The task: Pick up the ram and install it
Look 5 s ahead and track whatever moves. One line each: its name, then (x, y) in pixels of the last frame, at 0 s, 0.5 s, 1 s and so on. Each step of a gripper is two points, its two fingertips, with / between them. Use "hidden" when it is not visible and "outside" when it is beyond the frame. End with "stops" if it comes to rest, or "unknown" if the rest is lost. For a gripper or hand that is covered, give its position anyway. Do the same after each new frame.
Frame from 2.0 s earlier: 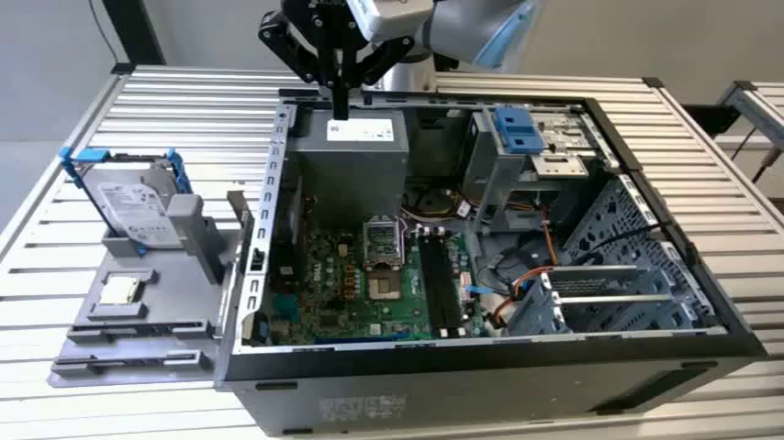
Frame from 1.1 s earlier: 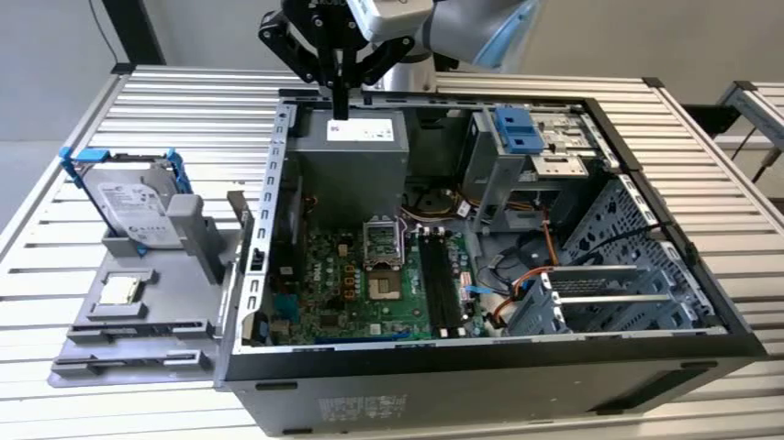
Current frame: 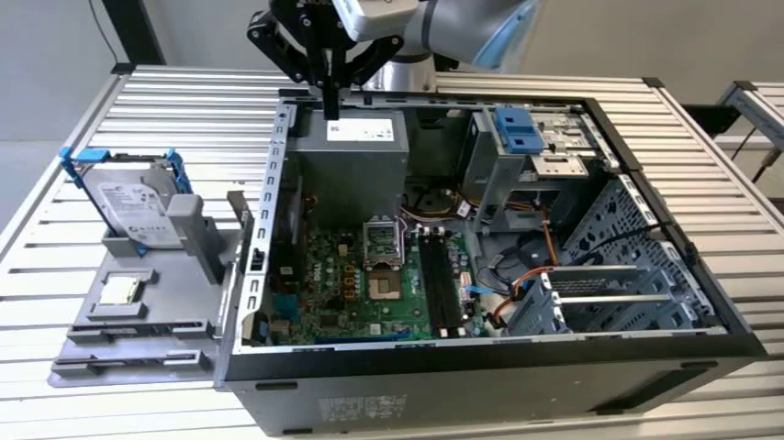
robot gripper: (328, 119)/(336, 119) (317, 119)/(325, 119) (305, 119)/(313, 119) (292, 119)/(300, 119) (273, 119)/(281, 119) (254, 119)/(262, 119) (235, 119)/(243, 119) (216, 119)/(224, 119) (201, 119)/(209, 119) (185, 119)/(193, 119) (168, 119)/(176, 119)

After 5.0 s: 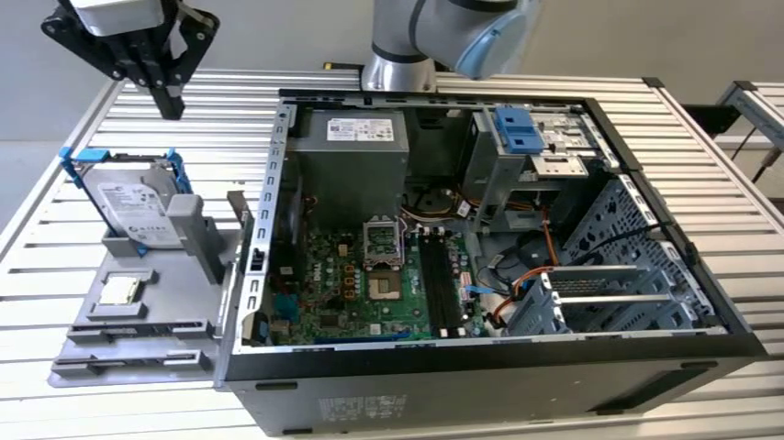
robot gripper: (168, 119)/(176, 119) (142, 119)/(151, 119) (120, 119)/(129, 119) (100, 119)/(109, 119) (82, 119)/(91, 119) (80, 120)/(88, 120) (75, 129)/(83, 129) (69, 137)/(78, 137) (65, 144)/(74, 144) (63, 147)/(71, 147) (58, 155)/(67, 155)

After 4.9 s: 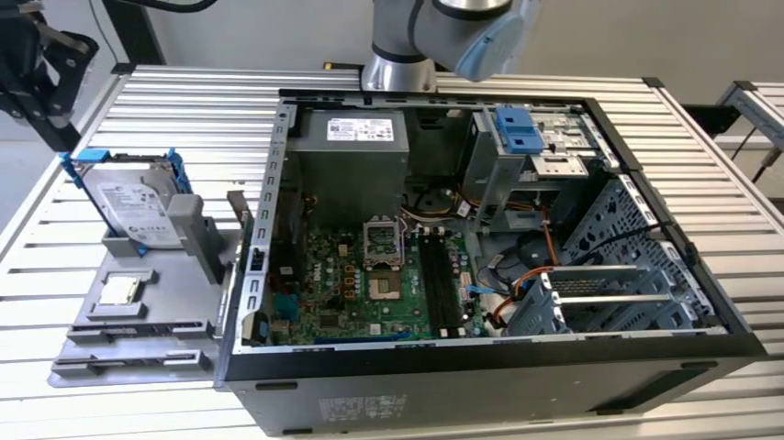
robot gripper: (60, 152)/(69, 152) (49, 167)/(59, 167) (38, 185)/(47, 185) (24, 206)/(34, 206) (8, 230)/(19, 230) stops

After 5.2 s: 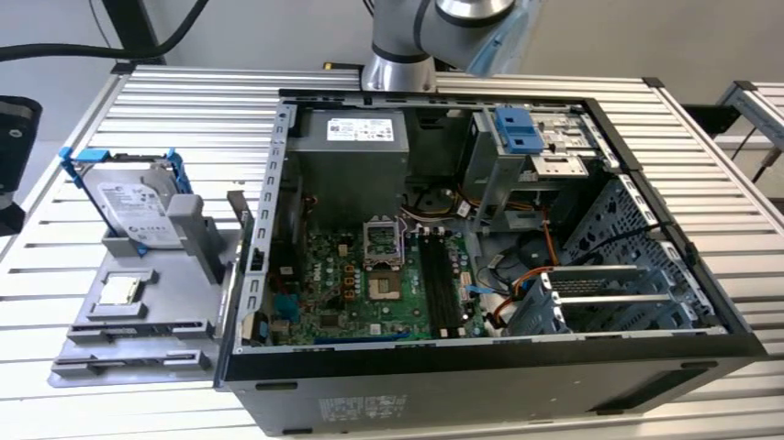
robot gripper: (6, 235)/(16, 232) (6, 235)/(16, 231) (6, 235)/(16, 231) (6, 235)/(16, 230) (7, 235)/(16, 229) (8, 235)/(16, 228) (8, 234)/(16, 228) (9, 234)/(17, 227) (10, 234)/(17, 226) (16, 233)/(23, 225) (23, 232)/(30, 224)

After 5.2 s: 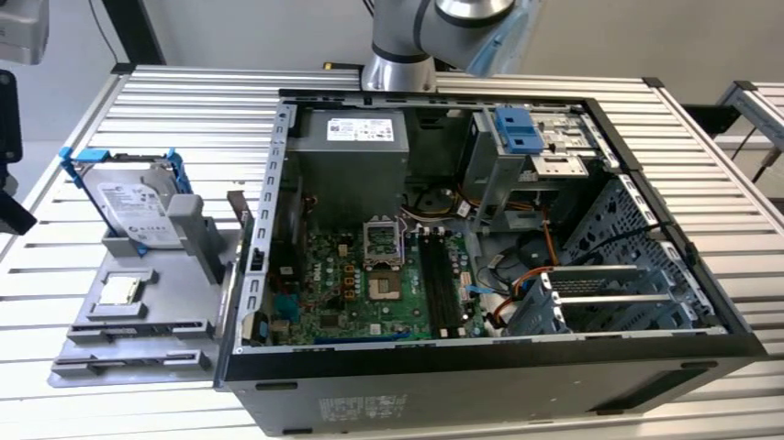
robot gripper: (26, 232)/(33, 224) (26, 232)/(33, 223) (26, 230)/(32, 221) (26, 229)/(32, 220) (26, 229)/(32, 220) (23, 236)/(35, 212) (20, 242)/(39, 205) (17, 246)/(40, 201) (22, 251)/(45, 205) (29, 257)/(50, 211) (36, 263)/(55, 218)

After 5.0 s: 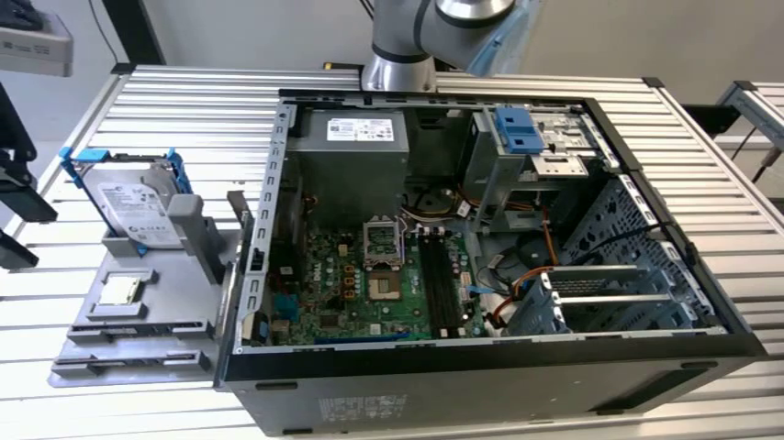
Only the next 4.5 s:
robot gripper: (36, 263)/(55, 218) (40, 269)/(59, 225) (45, 276)/(64, 232) (50, 283)/(68, 239) (55, 290)/(72, 246) (57, 297)/(75, 253) (60, 304)/(77, 259) (62, 311)/(80, 266) (65, 318)/(83, 273) (71, 321)/(87, 277)

